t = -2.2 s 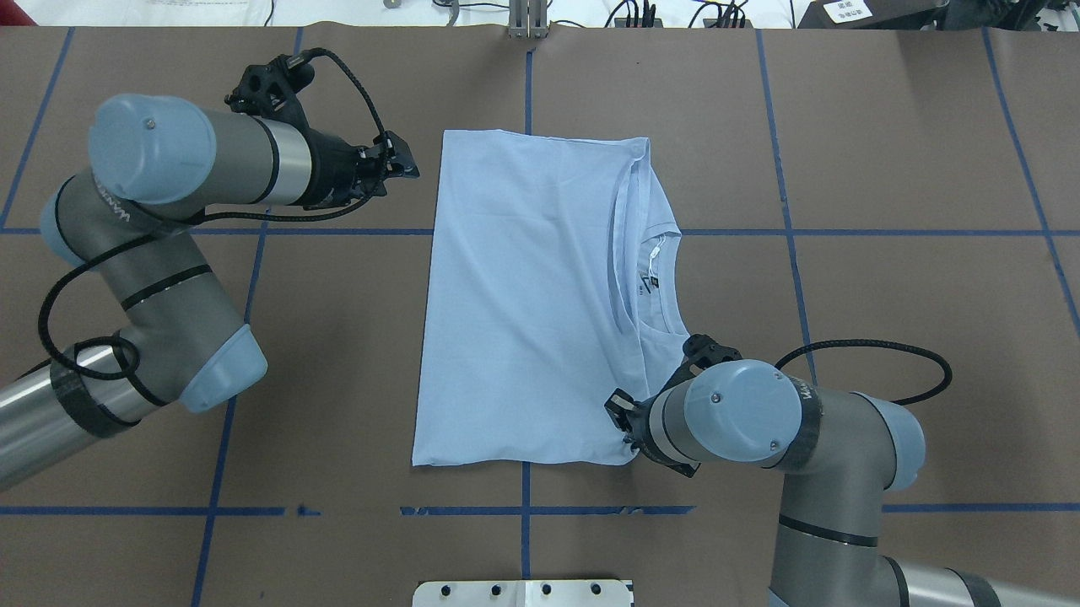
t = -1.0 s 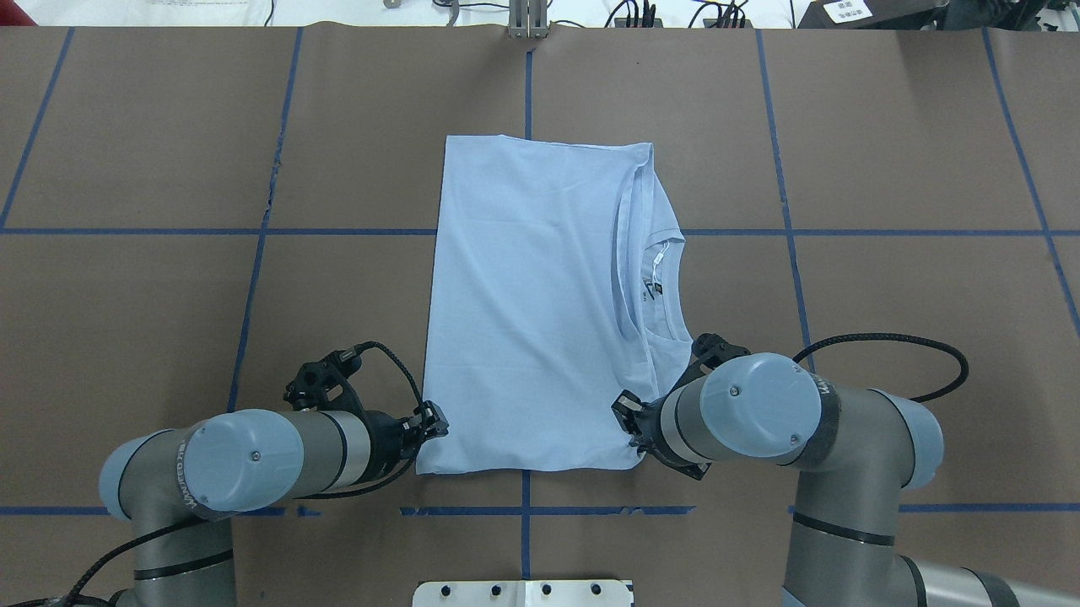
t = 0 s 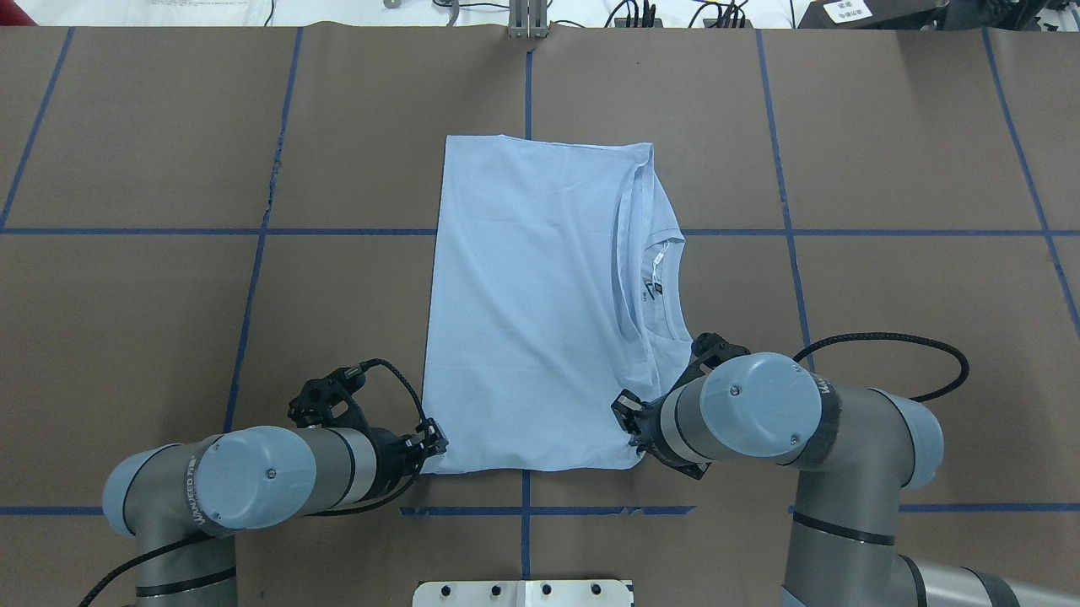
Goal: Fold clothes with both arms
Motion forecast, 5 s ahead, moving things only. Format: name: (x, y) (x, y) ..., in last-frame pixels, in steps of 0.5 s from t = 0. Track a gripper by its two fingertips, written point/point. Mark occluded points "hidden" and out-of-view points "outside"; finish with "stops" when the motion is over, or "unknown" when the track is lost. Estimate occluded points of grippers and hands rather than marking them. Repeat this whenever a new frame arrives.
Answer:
light blue t-shirt: (547, 305) (547, 306) (547, 312) (544, 336) (543, 323) (543, 289) (539, 281) (533, 276) stops
robot's left gripper: (413, 464)/(443, 444) (425, 472)/(436, 465) (430, 473)/(431, 473) (448, 532)/(449, 531) (448, 403)/(449, 402) (429, 265)/(430, 264) (413, 233)/(414, 233) (404, 203)/(406, 202) (373, 133)/(394, 126) (374, 141)/(399, 133) (290, 152)/(316, 151)
robot's right gripper: (635, 441)/(638, 443) (636, 441)/(639, 443) (640, 443)/(643, 445) (653, 461)/(656, 463) (660, 379)/(663, 382) (642, 256)/(644, 259) (611, 215)/(613, 218) (602, 185)/(605, 189) (590, 120)/(626, 155) (612, 124)/(659, 167) (699, 156)/(751, 190)

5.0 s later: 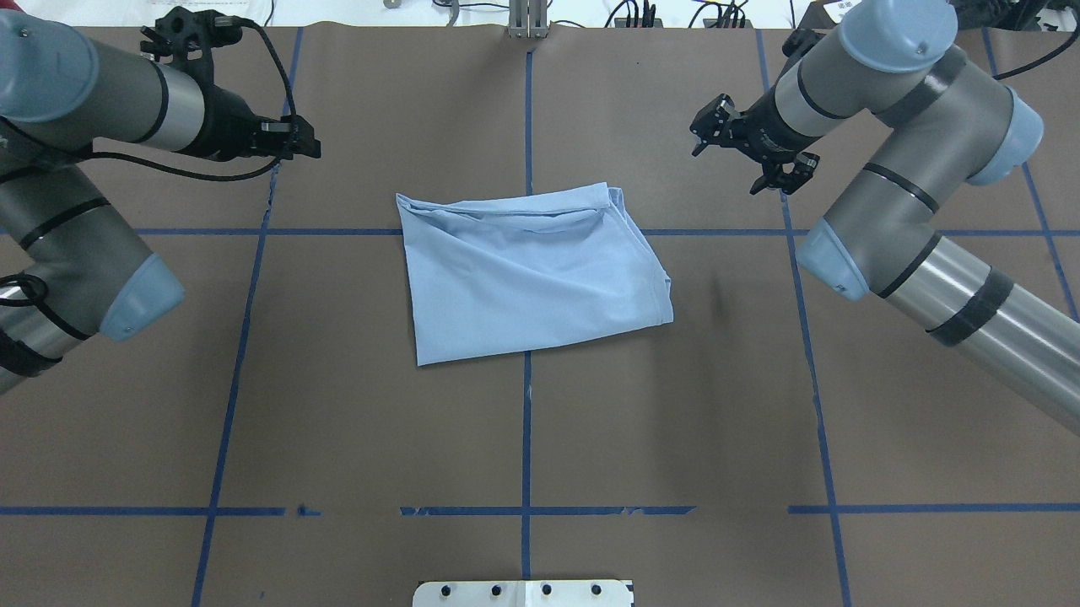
robot's left gripper: (297, 152)/(322, 150) (267, 154)/(293, 154) (266, 155)/(292, 154) (265, 154)/(290, 153) (281, 161)/(307, 158) (344, 181)/(367, 177) (228, 142)/(252, 147) outside/(14, 118) outside outside outside
robot's right gripper: (694, 153)/(746, 188) (661, 223)/(680, 233) (593, 255)/(593, 255) (591, 225)/(591, 225) (635, 147)/(635, 147) (725, 126)/(725, 126) (922, 150)/(922, 150) outside outside outside outside

